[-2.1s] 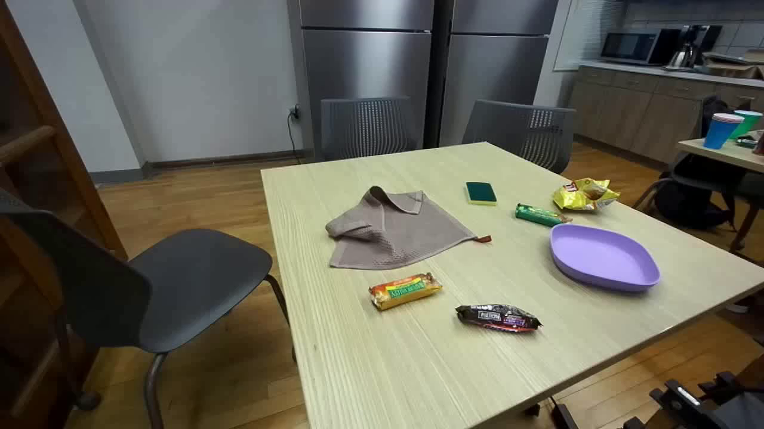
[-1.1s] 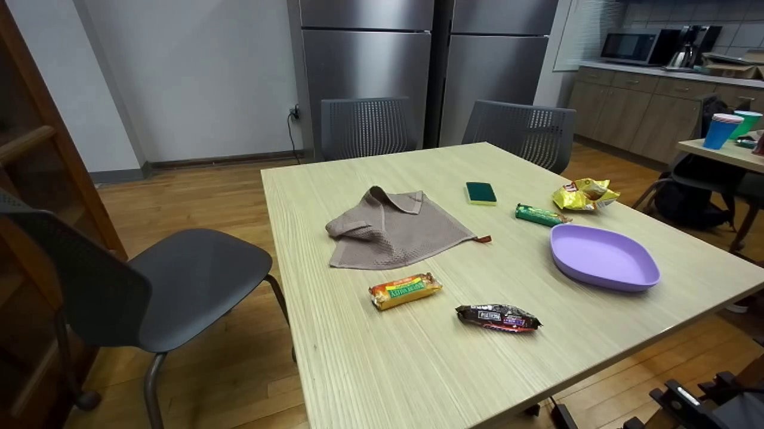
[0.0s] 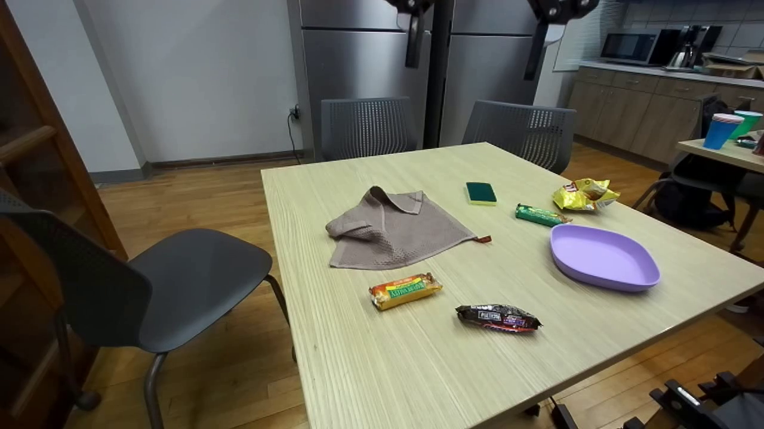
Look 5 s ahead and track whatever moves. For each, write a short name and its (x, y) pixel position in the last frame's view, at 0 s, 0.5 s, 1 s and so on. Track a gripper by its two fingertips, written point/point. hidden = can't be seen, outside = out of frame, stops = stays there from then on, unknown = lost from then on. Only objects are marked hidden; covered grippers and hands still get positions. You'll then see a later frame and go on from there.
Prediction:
gripper: (521, 78)/(416, 66) (510, 127)/(417, 107) (503, 162)/(420, 140) (499, 205)/(426, 185) (479, 234)/(420, 210) (467, 244)/(412, 219) (468, 244)/(414, 220) (458, 255)/(411, 227) (445, 277)/(403, 250) (430, 290)/(394, 265) (418, 299)/(385, 274)

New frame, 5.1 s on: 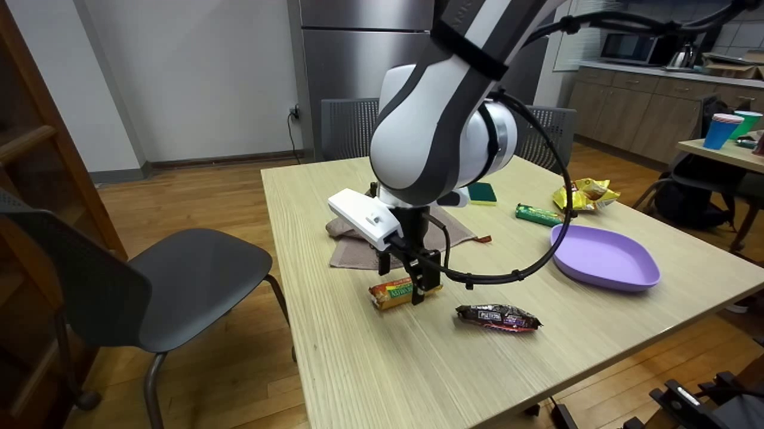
orange granola bar: (405, 291) (405, 291) (403, 285) (409, 276) (432, 259) (455, 243) (491, 232) (527, 226) (545, 228) (559, 233) (573, 237)
gripper: (417, 300)/(384, 275) (411, 303)/(387, 284) (404, 300)/(389, 289) (406, 283)/(390, 273) (427, 262)/(410, 254) (459, 251)/(440, 245) (502, 240)/(482, 234) (540, 234)/(518, 230) (572, 232)/(549, 229) (587, 239)/(564, 237) (590, 246)/(568, 245)

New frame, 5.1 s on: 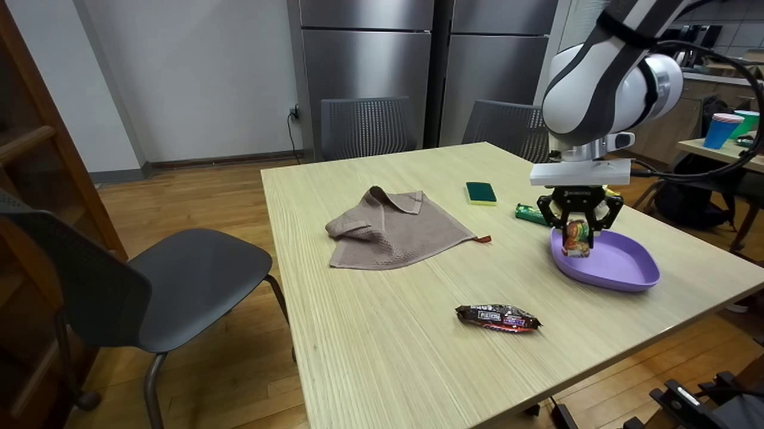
gripper: (590, 246)/(567, 245) (585, 250)/(563, 249) (583, 250)/(562, 249) (597, 246)/(554, 244) (598, 239)/(550, 238) (590, 233)/(542, 232) (570, 236)/(521, 235) (544, 248)/(494, 244) (525, 268)/(475, 261) (520, 283)/(469, 273) (515, 316)/(464, 296)

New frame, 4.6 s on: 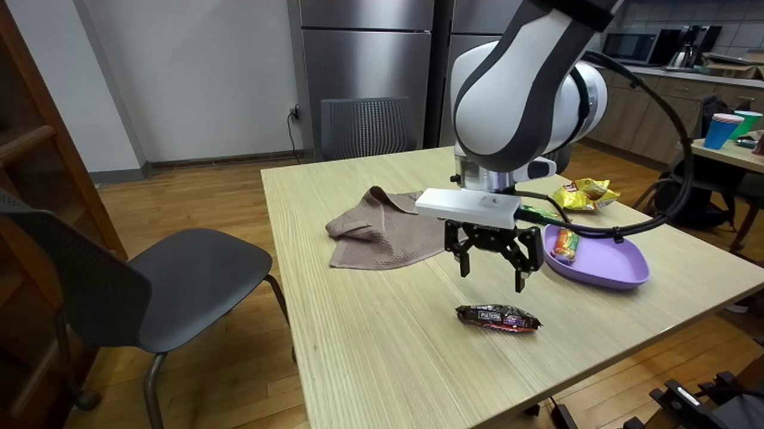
black protein bar: (499, 317) (499, 317) (499, 317) (499, 317) (499, 317) (499, 317) (499, 317) (499, 317) (497, 320) (496, 319) (503, 299)
gripper: (518, 287)/(467, 275) (514, 323)/(463, 300) (507, 337)/(462, 306) (504, 331)/(465, 295) (510, 332)/(473, 294) (519, 338)/(483, 298) (520, 338)/(486, 297) (519, 337)/(487, 298) (502, 333)/(491, 317) (495, 328)/(491, 322) (501, 308)/(497, 303)

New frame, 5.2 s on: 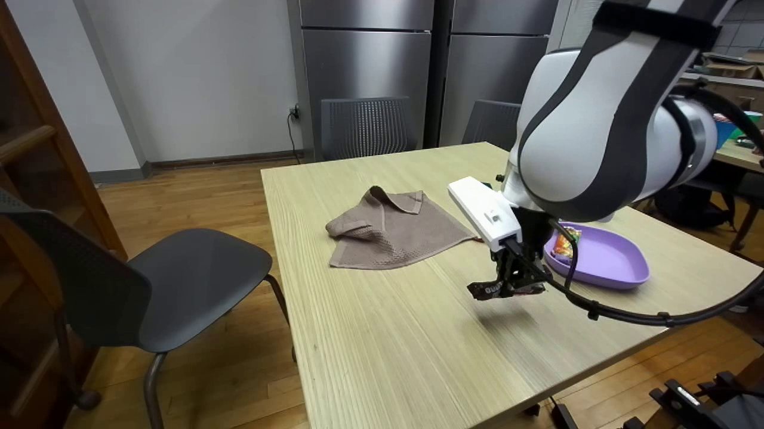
black protein bar: (507, 287) (522, 260) (538, 245) (546, 233) (556, 232) (566, 230) (570, 232) (574, 234) (579, 237) (582, 239) (587, 247)
gripper: (505, 295)/(501, 290) (522, 267)/(517, 262) (540, 251)/(535, 247) (549, 239)/(543, 236) (566, 233)/(559, 230) (569, 236)/(563, 234) (574, 234)/(567, 233) (580, 235)/(574, 234) (588, 242)/(581, 241) (589, 242)/(583, 241) (601, 243)/(572, 240)

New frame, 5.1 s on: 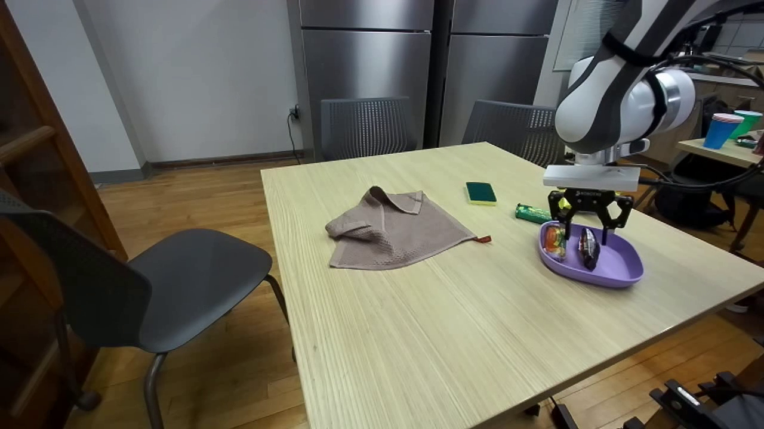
gripper: (603, 243)/(570, 239) (609, 238)/(561, 233) (601, 236)/(553, 231) (587, 241)/(537, 235) (579, 251)/(528, 242) (574, 262)/(522, 253) (574, 262)/(523, 252) (574, 261)/(522, 252) (573, 242)/(525, 232) (577, 223)/(532, 212) (582, 211)/(539, 200)

